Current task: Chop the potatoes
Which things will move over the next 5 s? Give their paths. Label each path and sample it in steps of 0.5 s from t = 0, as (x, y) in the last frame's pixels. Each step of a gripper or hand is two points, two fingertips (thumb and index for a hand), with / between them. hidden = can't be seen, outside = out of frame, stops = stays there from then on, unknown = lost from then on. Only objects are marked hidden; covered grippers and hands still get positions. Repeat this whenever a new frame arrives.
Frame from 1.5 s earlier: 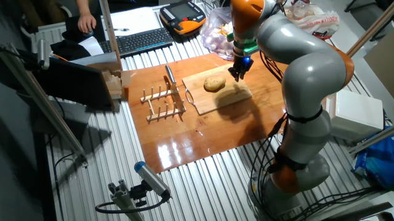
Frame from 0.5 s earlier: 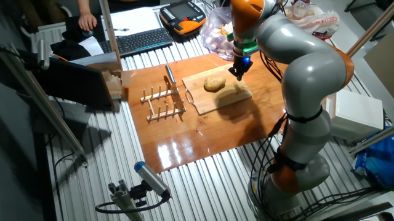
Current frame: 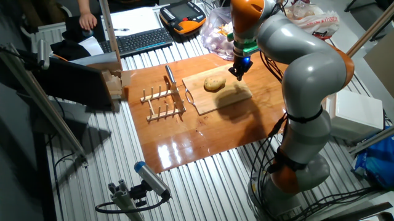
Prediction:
human hand: (96, 26)/(92, 29) (142, 46)/(139, 51) (188, 66)/(187, 72) (190, 61)/(189, 69) (162, 38)/(159, 48) (134, 15)/(130, 27) (111, 14)/(107, 23) (105, 17)/(103, 24) stops

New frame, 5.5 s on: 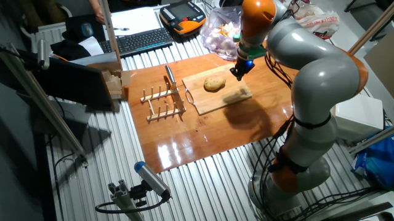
gripper: (237, 80)/(237, 80) (229, 75)/(229, 75) (219, 77)/(219, 77) (208, 82)/(208, 82) (199, 84)/(199, 84) (197, 84)/(198, 84) (185, 85)/(190, 84) (180, 90)/(185, 90) (175, 92)/(181, 91) (174, 93)/(179, 92) (173, 95)/(178, 94)

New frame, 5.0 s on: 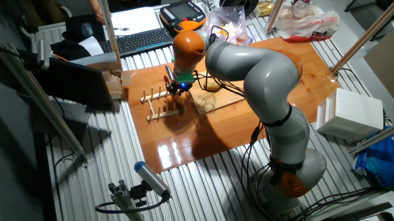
steel kitchen knife: (175, 90) (175, 89) (175, 89) (176, 87) (184, 82) (193, 77) (201, 76) (209, 75) (211, 74) stops
gripper: (173, 95)/(178, 94) (174, 95)/(176, 95) (174, 95)/(174, 95) (177, 93)/(177, 93) (183, 89)/(184, 89) (193, 80)/(193, 80) (201, 80)/(201, 80) (209, 78)/(210, 78) (210, 78)/(211, 78) (211, 76)/(212, 76) (211, 75)/(211, 75)

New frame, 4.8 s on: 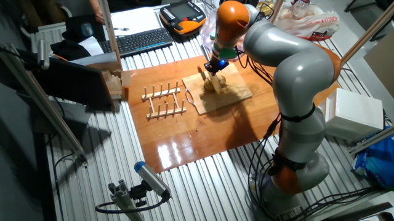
steel kitchen knife: (211, 71) (209, 72) (208, 73) (207, 73) (207, 73) (206, 74) (206, 75) stops
gripper: (211, 75)/(211, 75) (210, 75)/(210, 75) (209, 77)/(209, 77) (208, 77)/(208, 77) (208, 77)/(208, 77) (207, 77)/(207, 77) (207, 78)/(207, 78) stops

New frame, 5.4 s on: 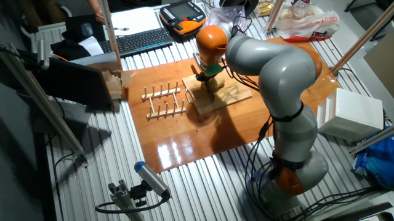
steel kitchen knife: (204, 78) (204, 79) (204, 76) (205, 77) (206, 79) (206, 79) (202, 77) (192, 77) (183, 82) (172, 85) (173, 85)
gripper: (204, 82)/(205, 82) (204, 82)/(204, 82) (204, 81)/(204, 81) (204, 82)/(205, 82) (205, 82)/(205, 82) (205, 82)/(205, 82) (201, 80)/(201, 80) (193, 80)/(193, 80) (183, 86)/(184, 86) (174, 88)/(174, 88) (175, 86)/(176, 86)

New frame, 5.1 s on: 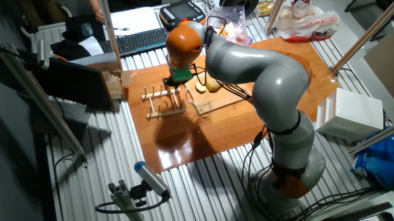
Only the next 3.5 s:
human hand: (105, 17)/(103, 24) (105, 17)/(103, 24) (105, 17)/(103, 24) (105, 17)/(103, 24) (105, 17)/(103, 24) (116, 19)/(114, 26) (134, 22)/(133, 30) (152, 26)/(151, 33)
gripper: (175, 87)/(175, 87) (174, 89)/(175, 89) (174, 93)/(174, 93) (173, 94)/(174, 94) (173, 95)/(174, 94) (174, 90)/(176, 90) (179, 88)/(179, 88) (182, 86)/(182, 86)

